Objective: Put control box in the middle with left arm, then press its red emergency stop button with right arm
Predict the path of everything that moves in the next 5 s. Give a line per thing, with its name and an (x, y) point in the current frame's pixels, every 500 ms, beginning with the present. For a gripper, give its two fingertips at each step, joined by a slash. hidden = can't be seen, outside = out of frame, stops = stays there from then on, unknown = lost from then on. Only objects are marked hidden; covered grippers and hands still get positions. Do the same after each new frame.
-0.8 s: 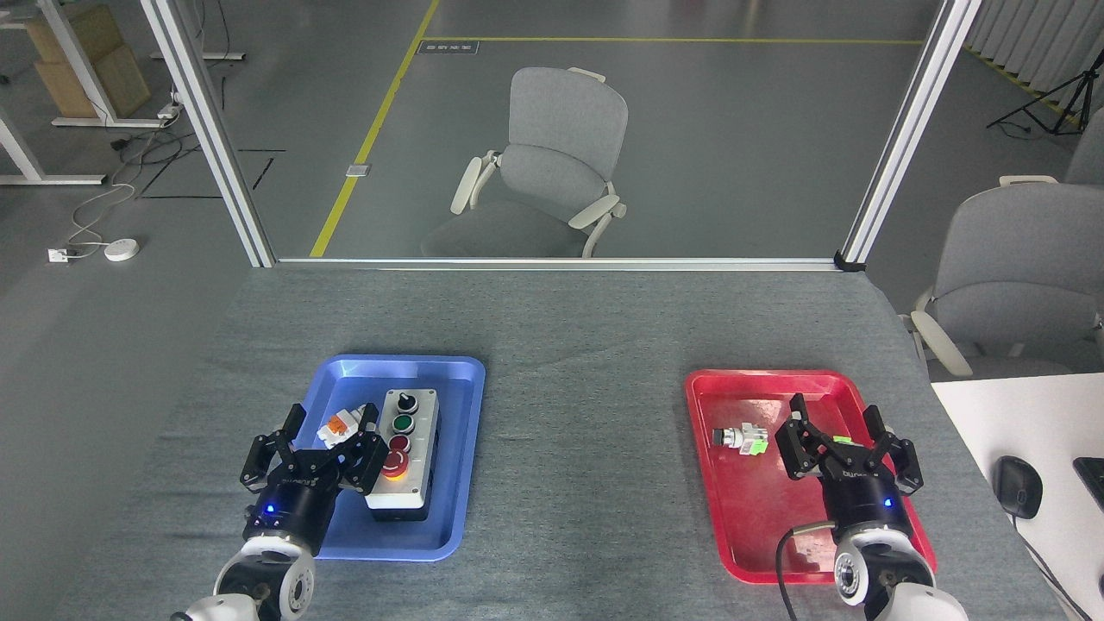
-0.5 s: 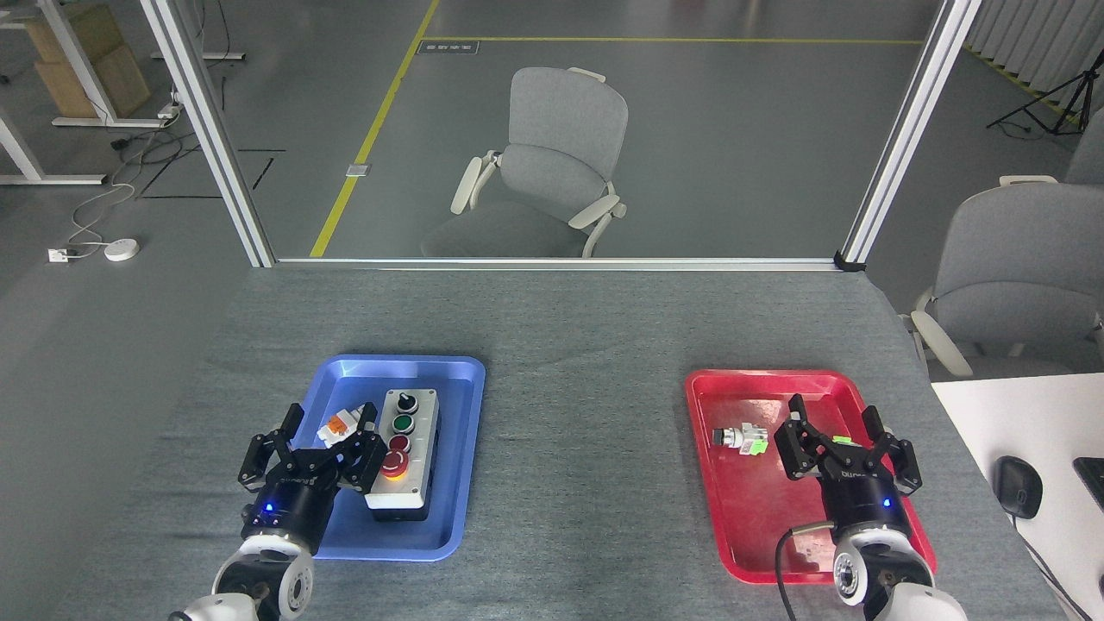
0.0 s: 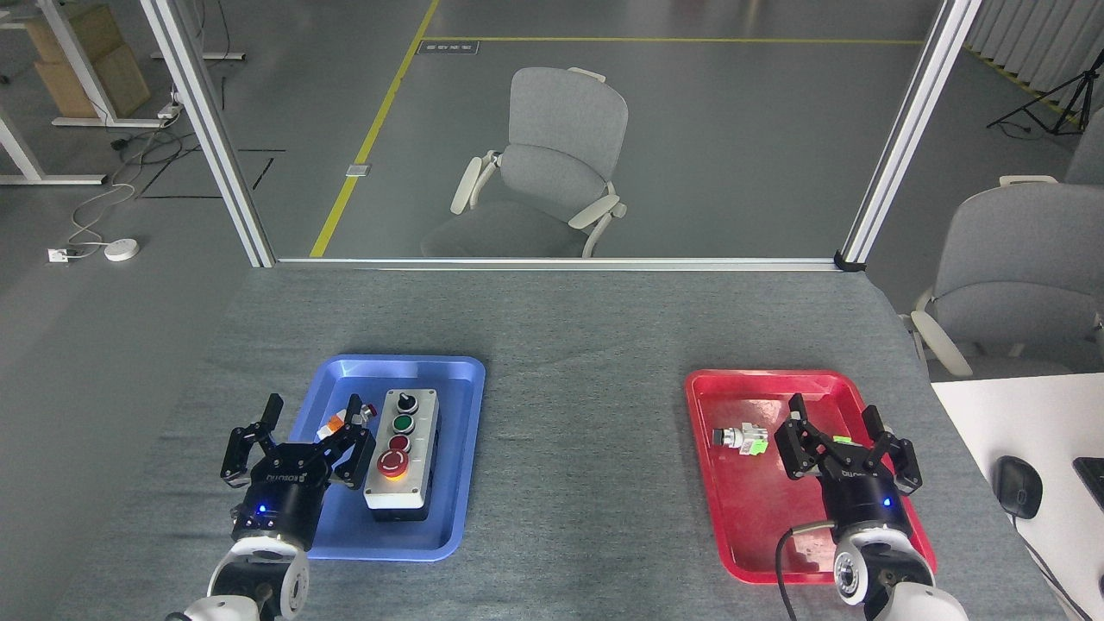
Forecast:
grey control box with buttons: (402, 454) (402, 454) (402, 454) (402, 454) (402, 454) (399, 451) (428, 432) (493, 406) (554, 426) (571, 452) (577, 472)
robot's left gripper: (276, 396)/(349, 395) (322, 411)/(392, 416) (349, 437)/(417, 441) (360, 452)/(426, 454) (357, 461)/(421, 462) (370, 463)/(418, 462) (380, 447)/(399, 446) (484, 415)/(504, 415) (539, 434)/(558, 436) (558, 463)/(578, 465) (559, 481)/(589, 486)

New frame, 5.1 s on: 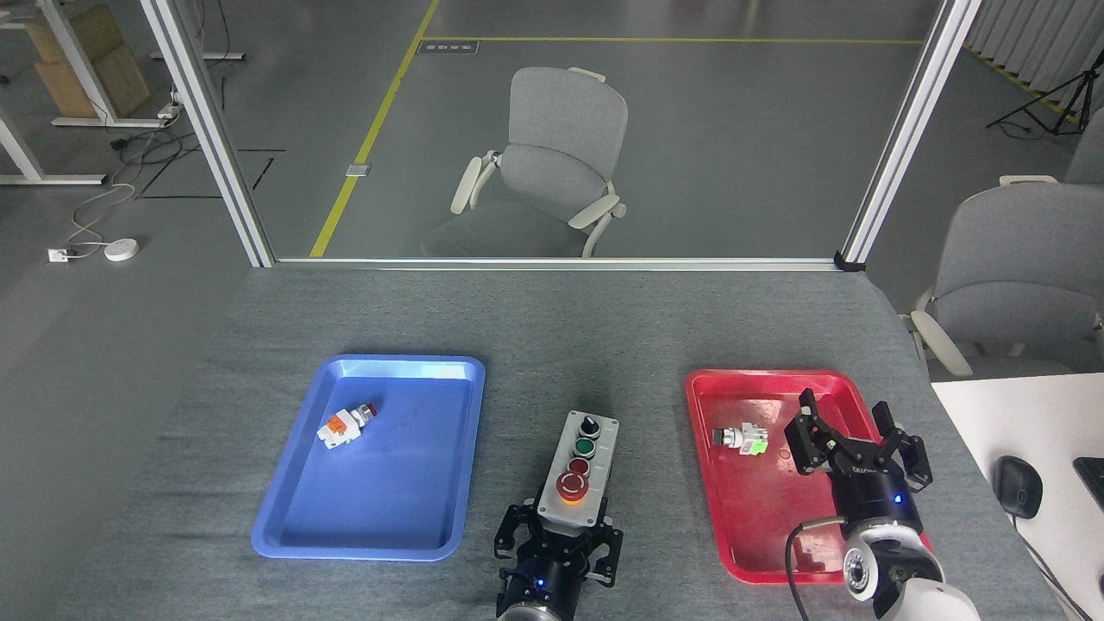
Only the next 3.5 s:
robot's left gripper: (549, 483)/(596, 492) (540, 483)/(606, 495) (539, 462)/(608, 472) (382, 427)/(451, 428) (286, 416)/(353, 414) (285, 416)/(352, 415) (264, 427)/(331, 420) (263, 428)/(330, 421)
robot's right gripper: (873, 400)/(806, 391) (874, 400)/(807, 391) (868, 391)/(808, 383) (749, 337)/(749, 337) (561, 428)/(561, 428) (559, 475)/(559, 475) (570, 473)/(555, 483) (743, 362)/(705, 357)

